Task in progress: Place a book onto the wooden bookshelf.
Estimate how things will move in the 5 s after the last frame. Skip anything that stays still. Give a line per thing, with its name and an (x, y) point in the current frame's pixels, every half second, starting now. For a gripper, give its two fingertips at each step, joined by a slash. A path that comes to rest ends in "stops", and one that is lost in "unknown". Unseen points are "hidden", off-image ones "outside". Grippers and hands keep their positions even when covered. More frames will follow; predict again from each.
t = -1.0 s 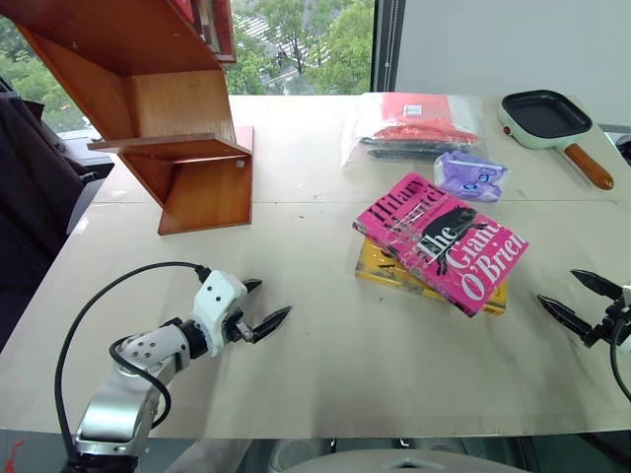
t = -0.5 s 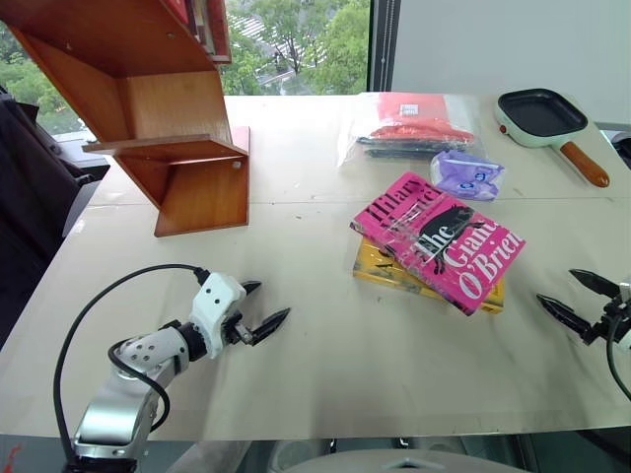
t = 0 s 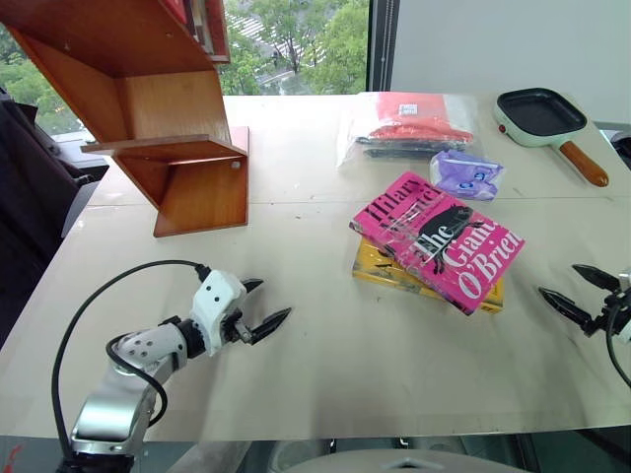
pink book: (438, 238) (438, 238) (426, 241) (398, 251) (379, 258) (379, 258) (381, 256) (384, 254) (373, 163) (313, 105) (210, 85)
left gripper: (264, 281)/(293, 307) (288, 237)/(304, 287) (286, 237)/(302, 285) (285, 237)/(301, 286) (281, 247)/(301, 287) (302, 261)/(318, 285) (367, 273)/(361, 284) (371, 265)/(367, 273) (358, 191)/(355, 198) (304, 103)/(298, 97) (189, 79)/(183, 72)
right gripper: (571, 265)/(537, 288) (531, 207)/(527, 211) (488, 220)/(487, 226) (446, 234)/(447, 238) (439, 234)/(440, 240) (478, 244)/(474, 263) (521, 283)/(506, 334) (527, 289)/(516, 343) (536, 236)/(525, 285) (497, 160)/(497, 201) (465, 129)/(474, 166)

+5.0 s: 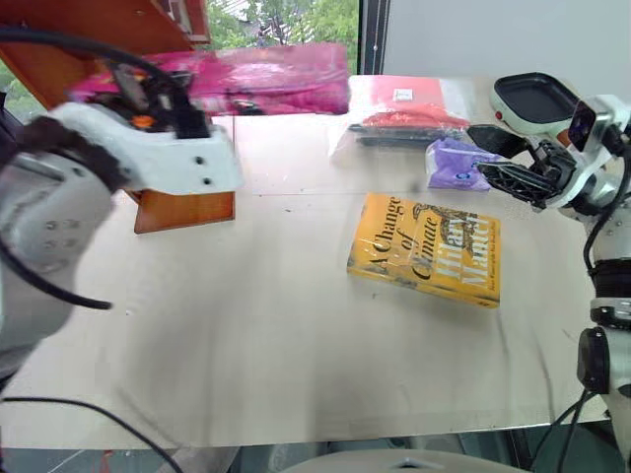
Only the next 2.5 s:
pink book: (210, 85) (141, 98) (130, 116) (124, 120) (128, 120) (132, 122)
left gripper: (189, 79)/(183, 72) (122, 89)/(122, 82) (114, 112)/(112, 106) (112, 116)/(108, 109) (95, 118)/(89, 177) (60, 111)/(47, 179)
right gripper: (465, 129)/(474, 166) (456, 118)/(456, 154) (463, 125)/(454, 159) (470, 123)/(458, 160) (474, 121)/(462, 157) (475, 120)/(463, 153)

